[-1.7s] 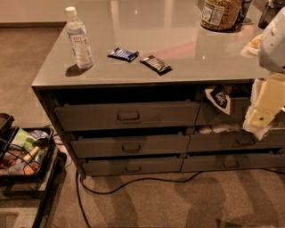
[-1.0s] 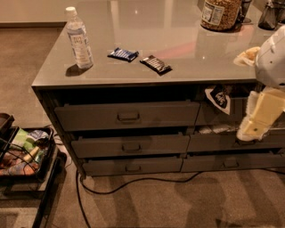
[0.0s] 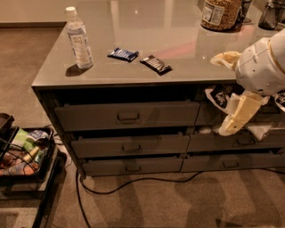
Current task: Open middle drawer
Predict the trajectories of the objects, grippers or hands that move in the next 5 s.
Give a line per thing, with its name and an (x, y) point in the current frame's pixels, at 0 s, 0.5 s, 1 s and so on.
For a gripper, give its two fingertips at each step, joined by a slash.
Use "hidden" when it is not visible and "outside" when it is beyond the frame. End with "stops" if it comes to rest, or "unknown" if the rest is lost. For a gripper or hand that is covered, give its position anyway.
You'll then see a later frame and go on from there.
robot gripper: (212, 61)/(220, 133) (203, 86)/(211, 149) (190, 108)/(199, 163) (186, 113)/(196, 166) (179, 123)/(188, 174) (171, 135)/(177, 184) (163, 148)/(166, 195) (162, 146)/(163, 191) (161, 140)/(160, 183) (160, 137)/(158, 178) (159, 137)/(156, 176)

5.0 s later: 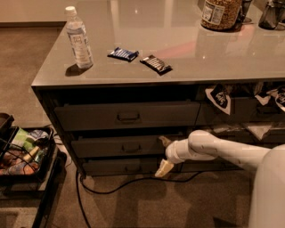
robot gripper: (159, 137)/(156, 176) (161, 135)/(155, 174) (161, 133)/(154, 170) (161, 129)/(153, 164) (159, 128)/(151, 163) (156, 130)/(150, 163) (155, 132)/(149, 159) (154, 133)/(149, 157) (154, 134)/(150, 151) (153, 136)/(150, 148) (152, 140)/(150, 151)

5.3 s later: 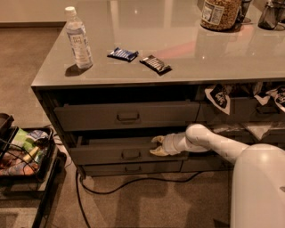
grey drawer with metal handle: (130, 150) (130, 152) (130, 155) (130, 156) (130, 157) (130, 158) (130, 159) (130, 163) (130, 171) stops
robot gripper: (152, 141)/(150, 151) (152, 146)/(151, 157) (152, 151)/(152, 162) (151, 153)/(151, 164) (150, 155)/(151, 166) (149, 157)/(150, 168) (149, 159)/(150, 170) (145, 165)/(148, 180) (143, 154)/(154, 194) (144, 155)/(156, 196) (146, 157)/(162, 200)

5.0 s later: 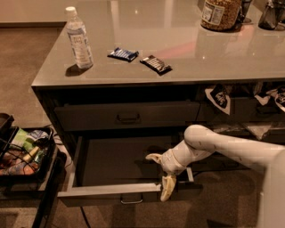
robot gripper: (146, 157)/(162, 200) (148, 159)/(166, 209) (148, 155)/(166, 208) (149, 164)/(161, 199) (150, 172)/(156, 189) (151, 174)/(153, 180) (154, 165)/(154, 169) (155, 161)/(156, 165) (155, 164)/(156, 168) (155, 167)/(156, 170) (155, 168)/(156, 171)

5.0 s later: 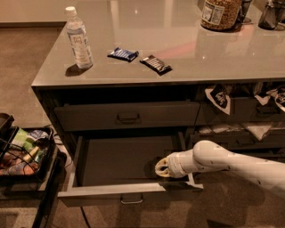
grey drawer with metal handle: (130, 171) (130, 174) (130, 178) (130, 179) (130, 179) (131, 180) (131, 183) (131, 184) stops
robot gripper: (155, 168)/(156, 171) (153, 178)/(155, 181) (150, 189)/(151, 193) (148, 190)/(150, 194) (148, 192)/(150, 196) (149, 196)/(150, 200) (150, 203)/(151, 207) (150, 206)/(151, 209) (149, 206)/(151, 210) (149, 211)/(150, 215) (152, 203)/(154, 208)

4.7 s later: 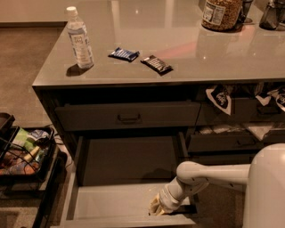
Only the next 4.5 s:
robot gripper: (149, 211)/(150, 215) (154, 200)/(155, 204) (155, 193)/(157, 197) (153, 189)/(155, 193) (149, 189)/(151, 193) (150, 186)/(152, 190) (154, 178)/(155, 181) (164, 165)/(164, 169) (167, 162)/(167, 166) (167, 162)/(167, 166)

